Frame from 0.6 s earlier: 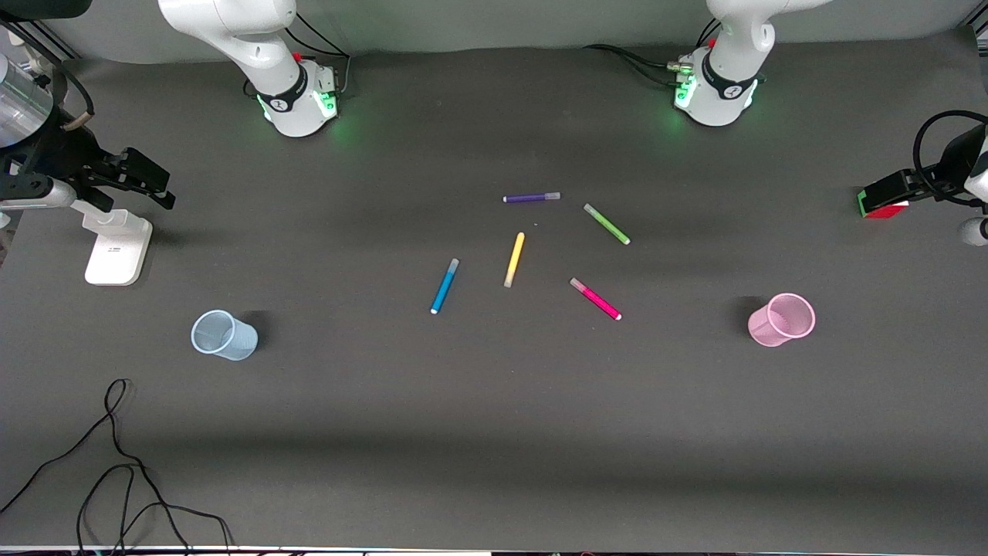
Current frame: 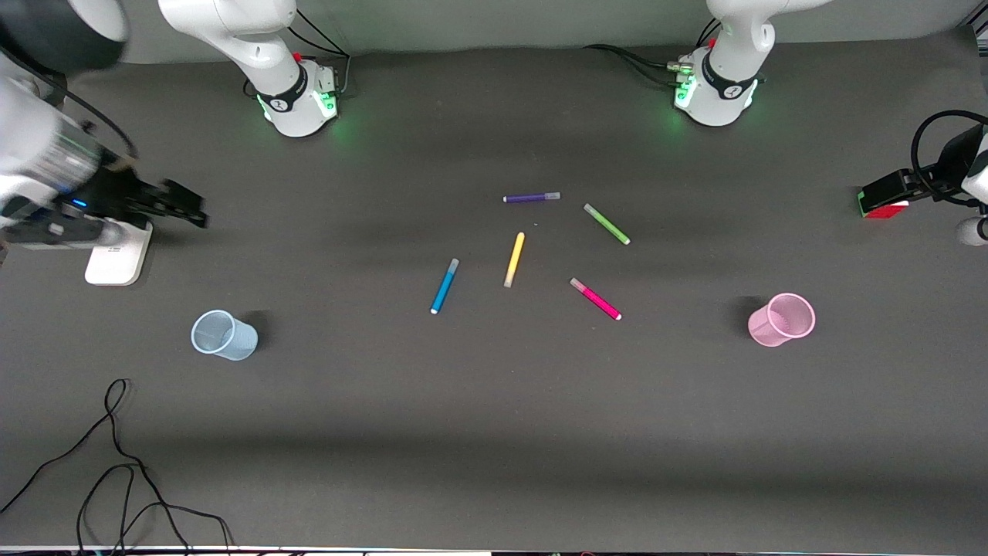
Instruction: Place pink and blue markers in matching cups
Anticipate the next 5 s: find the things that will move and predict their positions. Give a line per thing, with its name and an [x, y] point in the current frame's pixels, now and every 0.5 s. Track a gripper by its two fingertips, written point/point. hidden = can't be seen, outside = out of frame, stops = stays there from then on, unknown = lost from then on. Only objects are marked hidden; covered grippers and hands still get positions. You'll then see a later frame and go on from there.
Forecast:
blue marker: [445, 287] [445, 287] [445, 287] [445, 287] [444, 287] [440, 287] [358, 299] [236, 316] [198, 331] [187, 341] [200, 338]
pink marker: [596, 300] [596, 300] [596, 300] [596, 300] [596, 300] [596, 300] [596, 300] [598, 300] [642, 303] [762, 306] [819, 307]
robot's left gripper: [865, 206]/[931, 196] [843, 206]/[909, 198] [748, 235]/[807, 221] [631, 280]/[676, 256] [585, 300]/[616, 271] [573, 303]/[599, 276] [581, 295]/[590, 286] [584, 295]/[589, 290] [627, 299]/[632, 294] [755, 302]/[759, 296] [820, 303]/[821, 296]
robot's right gripper: [154, 225]/[207, 223] [321, 248]/[364, 257] [400, 283]/[432, 300] [415, 287]/[443, 302] [428, 292]/[442, 300] [431, 296]/[437, 299] [350, 309]/[357, 312] [219, 327]/[227, 328] [189, 337]/[199, 335] [179, 349]/[189, 347] [194, 347]/[203, 345]

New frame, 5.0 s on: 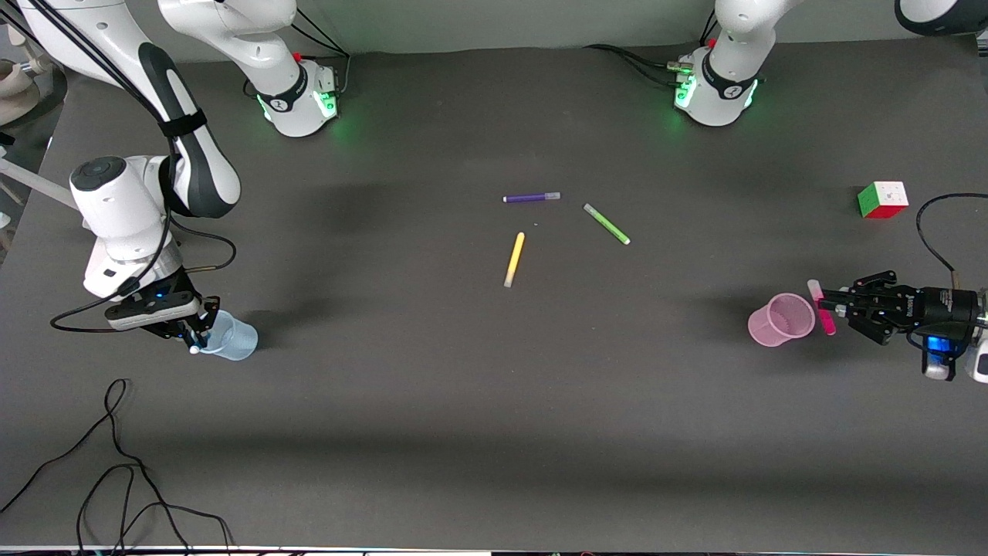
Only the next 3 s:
blue marker: [201, 338] [208, 339] [215, 339] stops
pink marker: [821, 307] [807, 312] [793, 316] [780, 320] stops
robot's left gripper: [820, 303]/[821, 296] [799, 290]/[800, 283] [787, 290]/[788, 284] [795, 308]/[796, 280] [811, 308]/[837, 282] [830, 275]/[881, 255] [822, 236]/[883, 219]
robot's right gripper: [194, 347]/[203, 345] [182, 347]/[216, 339] [168, 341]/[217, 330] [141, 316]/[194, 307] [125, 248]/[184, 243] [120, 228]/[177, 224] [123, 230]/[179, 226]

